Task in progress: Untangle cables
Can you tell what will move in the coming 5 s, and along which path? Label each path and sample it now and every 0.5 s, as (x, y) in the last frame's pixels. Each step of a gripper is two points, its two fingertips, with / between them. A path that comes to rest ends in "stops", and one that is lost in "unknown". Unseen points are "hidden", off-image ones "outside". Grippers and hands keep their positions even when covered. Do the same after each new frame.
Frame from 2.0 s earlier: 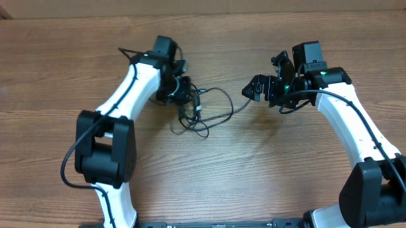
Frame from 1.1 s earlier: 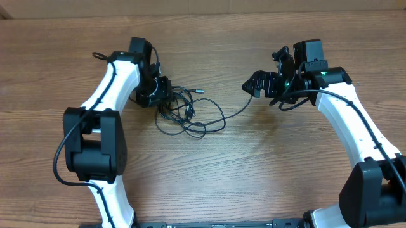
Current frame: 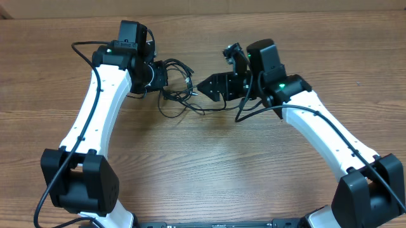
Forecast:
black cable with grey plug: (178, 79) (179, 79) (181, 80) (179, 82) (174, 88) (196, 82) (194, 81) (179, 84) (170, 77) (188, 72) (190, 83)
long black cable: (188, 89) (188, 89) (187, 89) (188, 90) (194, 96) (204, 92) (207, 88) (206, 83) (200, 81) (207, 101) (211, 126)
thin black cable: (180, 102) (181, 102) (183, 102) (183, 103) (183, 109) (195, 114) (200, 110) (199, 103) (189, 102) (192, 102) (194, 104)
robot's left gripper: (163, 84)/(163, 84) (169, 85)/(169, 85) (179, 85)/(179, 85) (169, 84)/(169, 84) (156, 85)/(156, 85) (191, 83)/(191, 83) (182, 82)/(182, 82) (158, 79)/(159, 79) (141, 75)/(141, 75) (206, 77)/(206, 77) (190, 73)/(192, 74)
robot's right gripper: (199, 87)/(217, 83) (188, 113)/(204, 104) (191, 109)/(202, 101) (211, 106)/(211, 106) (257, 74)/(271, 80) (209, 93)/(230, 81) (225, 103)/(225, 103) (267, 80)/(267, 80) (303, 80)/(304, 80) (247, 74)/(271, 74) (209, 104)/(231, 99)

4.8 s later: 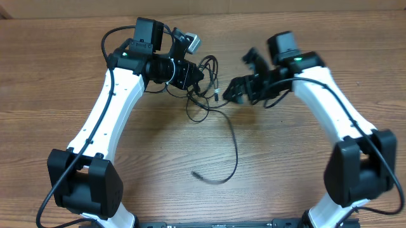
black cable with grey plug: (204, 77) (170, 91) (161, 96) (159, 92) (160, 90) (161, 89) (168, 89) (196, 96) (212, 98) (211, 95) (209, 93)
long black cable: (216, 123) (204, 129) (201, 130) (199, 129) (200, 129) (201, 129) (204, 131) (218, 141) (225, 147) stops
thin black cable: (198, 103) (188, 105) (189, 103) (189, 103) (190, 103) (190, 103) (194, 105) (211, 115) (221, 120) stops
robot's left gripper: (202, 76)/(202, 76) (181, 77)/(181, 77) (162, 87)/(175, 78) (137, 97)/(153, 88) (136, 102)/(151, 92) (145, 95)/(154, 87) (150, 85)/(150, 85) (198, 84)/(200, 83) (191, 80)/(207, 75) (200, 66)/(215, 69) (203, 77)/(203, 77)
robot's right gripper: (224, 98)/(246, 95) (219, 95)/(246, 97) (228, 93)/(256, 97) (228, 92)/(256, 96) (227, 90)/(256, 94) (227, 88)/(255, 93) (229, 89)/(257, 93) (283, 88)/(308, 103) (290, 86)/(314, 104) (284, 86)/(309, 103) (284, 86)/(309, 102)

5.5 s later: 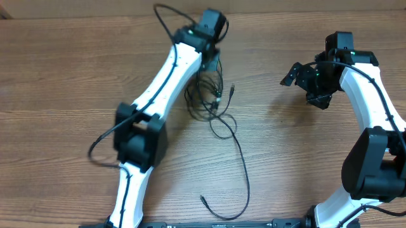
black cable with grey plug: (206, 89) (194, 73) (194, 71) (175, 60) (157, 49) (136, 52) (115, 64) (67, 92) (66, 102) (62, 99) (59, 97)
long black cable: (222, 144) (214, 130) (215, 130) (226, 127) (237, 124) (241, 123) stops
thin black cable: (218, 113) (210, 94) (208, 92) (225, 93) (242, 94) (249, 94) stops
robot's left gripper: (200, 61)/(200, 61) (195, 32)/(195, 32) (193, 21)/(193, 21) (203, 15)/(203, 15) (126, 7)/(126, 7) (90, 15)/(90, 15) (85, 13)/(85, 13) outside (25, 93)/(25, 92) (55, 99)/(72, 76) (93, 42)/(119, 25)
robot's right gripper: (282, 84)/(306, 101) (249, 75)/(267, 89) (209, 70)/(232, 73) (190, 74)/(214, 77) (241, 90)/(267, 100) (292, 91)/(315, 108) (287, 92)/(312, 107) (281, 88)/(307, 103) (258, 87)/(284, 97) (258, 87)/(284, 97) (262, 85)/(288, 98)

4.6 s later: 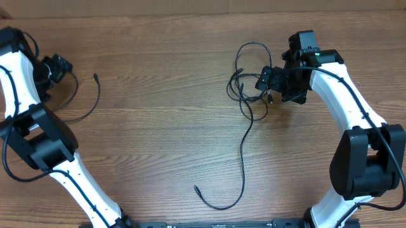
long black cable: (241, 124) (241, 124) (241, 124) (241, 119) (237, 104) (236, 90) (234, 87) (224, 77) (215, 67) (203, 58) (180, 54)
thin black cable: (249, 94) (249, 94) (249, 94) (246, 93) (238, 89) (229, 87) (232, 89) (255, 97) (278, 105) (299, 112) (302, 114)
robot's left gripper: (54, 94)/(71, 70) (112, 39)/(139, 24) (226, 39)/(250, 46) (250, 59)/(250, 59) (247, 27)/(247, 27) (242, 19)/(242, 19) (253, 11)/(253, 11) outside outside outside outside
robot's right gripper: (258, 87)/(284, 97) (266, 85)/(292, 99) (297, 90)/(320, 111) (296, 96)/(320, 115) (289, 94)/(314, 111) (248, 89)/(267, 105) (242, 66)/(261, 84) (264, 92)/(289, 110) (327, 106)/(349, 128) (337, 110)/(358, 134) (358, 120)/(379, 144)

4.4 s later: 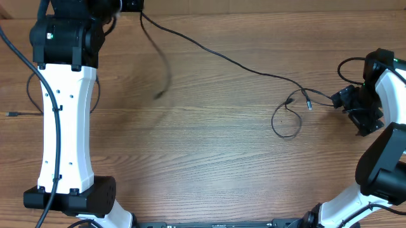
long black cable: (206, 59) (183, 54) (160, 50) (136, 46) (140, 39) (155, 60) (142, 51) (129, 42) (112, 34) (108, 34) (130, 46)
thin black cable: (299, 112) (301, 114) (304, 116) stops
robot's left gripper: outside outside outside outside outside (126, 25)/(126, 25) (140, 12)/(140, 12) outside outside outside outside
robot's right gripper: (338, 110)/(358, 134) (356, 119)/(378, 143) (343, 114)/(363, 139) (336, 61)/(359, 83) (322, 66)/(346, 85) (322, 66)/(345, 86) (322, 66)/(345, 85) (321, 67)/(345, 86) (320, 68)/(343, 87) (305, 66)/(330, 83) (297, 63)/(322, 78)

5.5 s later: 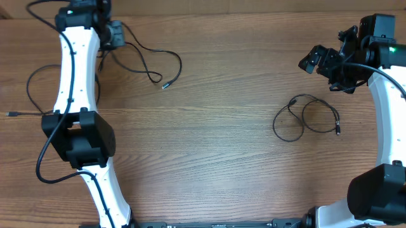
long black cable: (143, 59) (130, 54) (126, 58) (117, 61) (114, 62) (122, 60) (142, 54) (162, 48) stops
robot's left gripper: (111, 43)/(111, 43) (90, 20)/(116, 13) (112, 61)/(137, 43) (150, 89)/(175, 78) (126, 93)/(152, 78) (127, 86)/(136, 69) (153, 59)/(153, 59) (150, 77)/(174, 67) (186, 45)/(215, 34) (247, 70)/(277, 69) (274, 83)/(304, 85)
robot's right gripper: (301, 65)/(327, 80) (301, 66)/(328, 81) (301, 67)/(328, 82) (297, 78)/(323, 92) (292, 88)/(317, 101) (292, 86)/(317, 99) (293, 85)/(318, 98) (293, 85)/(318, 98) (312, 88)/(335, 109) (354, 105)/(370, 134) (357, 104)/(372, 133)

